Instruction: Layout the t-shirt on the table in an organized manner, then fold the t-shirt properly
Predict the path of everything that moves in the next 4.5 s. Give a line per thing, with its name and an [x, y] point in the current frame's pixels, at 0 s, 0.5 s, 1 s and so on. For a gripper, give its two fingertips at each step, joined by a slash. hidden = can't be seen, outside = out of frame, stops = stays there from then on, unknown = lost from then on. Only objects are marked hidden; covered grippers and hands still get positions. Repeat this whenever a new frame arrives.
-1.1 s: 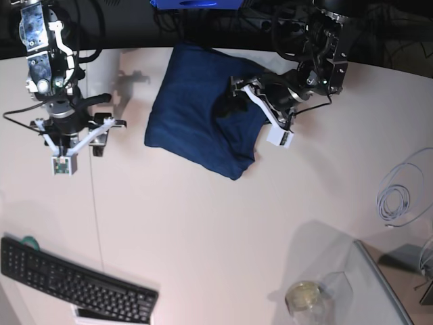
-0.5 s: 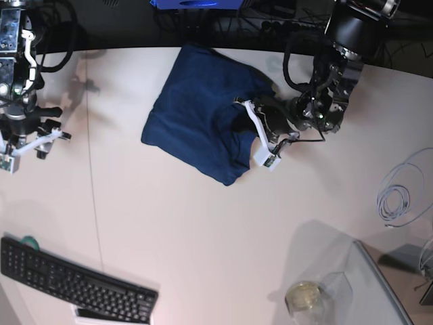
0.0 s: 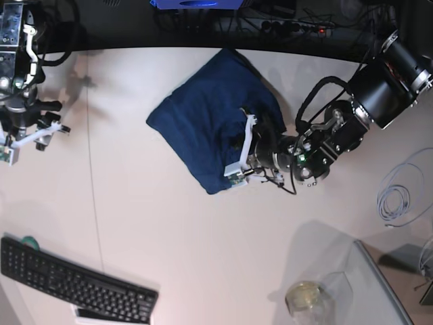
navy blue t-shirt: [216, 120] [201, 119] [196, 116] stops
robot's left gripper: [239, 143]/[238, 140] [205, 147]/[206, 144] [193, 141]/[193, 138] [191, 163]/[195, 133] [182, 201]/[188, 162] [272, 208]/[272, 207] [309, 66]/[309, 66] outside outside outside
robot's right gripper: [39, 153]/[21, 146] [44, 141]/[26, 134] [44, 134]/[27, 128] [46, 134]/[29, 127] [48, 134]/[30, 127] [64, 138]/[53, 138] [22, 73]/[22, 73] outside outside outside

